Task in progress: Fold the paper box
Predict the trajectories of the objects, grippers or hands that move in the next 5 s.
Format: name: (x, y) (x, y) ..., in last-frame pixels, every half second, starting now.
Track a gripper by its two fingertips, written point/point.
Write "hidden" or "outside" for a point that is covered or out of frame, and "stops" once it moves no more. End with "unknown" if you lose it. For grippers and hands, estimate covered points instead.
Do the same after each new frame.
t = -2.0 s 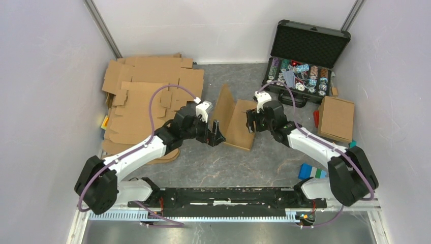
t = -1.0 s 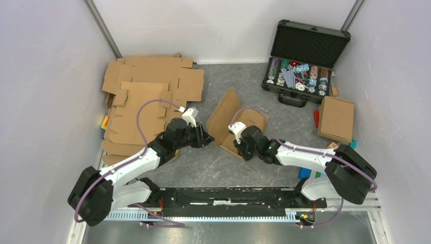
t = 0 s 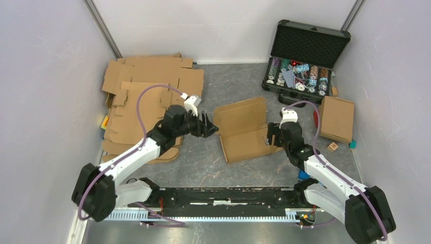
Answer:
brown cardboard box blank: (244, 130) (244, 130) (242, 130) (240, 131) (237, 132) (235, 133) (235, 132) (236, 134) (238, 137) stops
robot's left gripper: (209, 126)/(218, 129) (211, 148)/(219, 149) (217, 149)/(225, 149) (209, 146)/(216, 147) (205, 145)/(210, 146) (207, 141)/(211, 141) (209, 138)/(209, 138) (210, 137)/(210, 137) (213, 139)/(213, 139) stops
robot's right gripper: (268, 135)/(284, 134) (272, 138)/(281, 138) (276, 139)/(276, 139) (270, 144)/(270, 144) (258, 153)/(268, 150) (261, 153)/(274, 151) (262, 149)/(275, 148) (261, 141)/(273, 140) (271, 135)/(280, 135) (269, 140)/(271, 140) (261, 139)/(263, 139)

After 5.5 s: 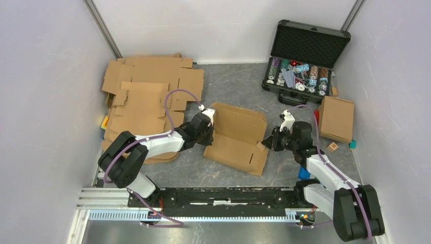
robot's left gripper: (212, 139)/(212, 139) (212, 140)/(212, 140) (212, 140)/(212, 140) (211, 140)/(211, 140) (210, 140)/(210, 140) (208, 139)/(209, 139) (206, 136)/(211, 137) (200, 128)/(215, 131) (202, 120)/(211, 121) (206, 124)/(213, 124) (204, 135)/(218, 134)
robot's right gripper: (262, 142)/(263, 142) (266, 141)/(267, 141) (259, 145)/(259, 145) (256, 146)/(256, 146) (255, 148)/(258, 147) (253, 156)/(260, 154) (252, 164)/(257, 162) (247, 145)/(254, 141) (263, 130)/(275, 127) (264, 133)/(276, 130) (260, 139)/(272, 134)

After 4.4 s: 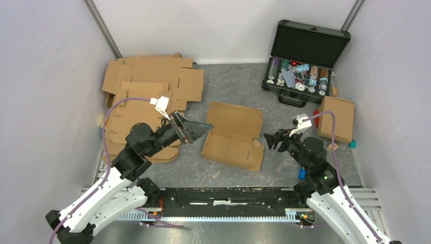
robot's left gripper: (207, 124)/(213, 124) (204, 135)/(218, 134) (190, 131)/(206, 131) (183, 129)/(200, 130) (184, 132)/(201, 132) (195, 137)/(207, 139) (202, 140)/(211, 141) (203, 140)/(211, 142) (204, 141)/(209, 142) (205, 141)/(207, 142) (204, 138)/(204, 138)
robot's right gripper: (264, 133)/(276, 130) (260, 139)/(272, 134) (256, 143)/(269, 138) (255, 142)/(271, 138) (258, 144)/(274, 141) (259, 147)/(275, 144) (257, 149)/(273, 146) stops

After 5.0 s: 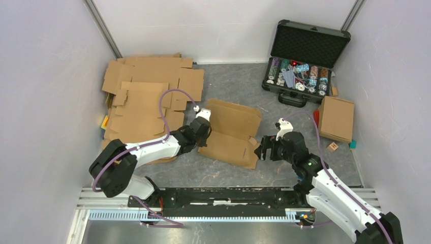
robot's left gripper: (203, 138)/(203, 138) (201, 137)/(201, 137) (200, 137)/(200, 137) (200, 138)/(200, 138) (198, 137)/(200, 137) (194, 136)/(200, 136) (195, 137)/(201, 137) (195, 138)/(201, 138) (197, 139)/(200, 139) stops
robot's right gripper: (255, 151)/(270, 149) (257, 144)/(274, 143) (261, 135)/(278, 134) (258, 144)/(273, 144) (253, 158)/(259, 158) (248, 165)/(251, 165) (248, 162)/(249, 161) (247, 163)/(249, 163) (246, 163)/(248, 163) (243, 158)/(245, 158) (240, 157)/(241, 156)

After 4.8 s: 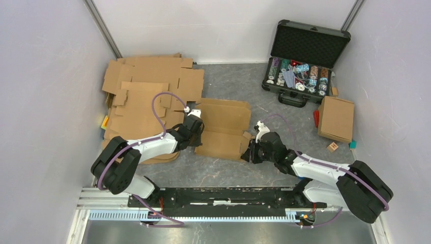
robot's right gripper: (241, 157)/(243, 157) (239, 154)/(239, 154) (247, 150)/(247, 150) (253, 147)/(259, 146) (250, 142)/(259, 140) (258, 129)/(258, 129) (248, 130)/(248, 130) (250, 130)/(250, 130) (248, 133)/(248, 133) (246, 136)/(246, 136) (244, 136)/(244, 136)

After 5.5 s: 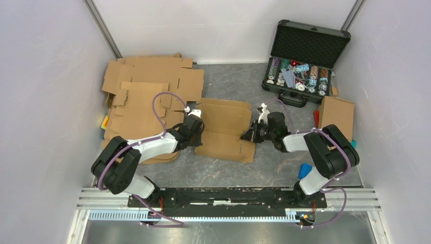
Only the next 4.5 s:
robot's right gripper: (241, 137)/(241, 137) (241, 136)/(241, 136) (245, 136)/(245, 136) (250, 142)/(258, 141) (250, 147)/(251, 147) (245, 142)/(246, 142) (242, 141)/(243, 141) (241, 141)/(242, 140) (239, 141)/(242, 140) (238, 145)/(245, 143)

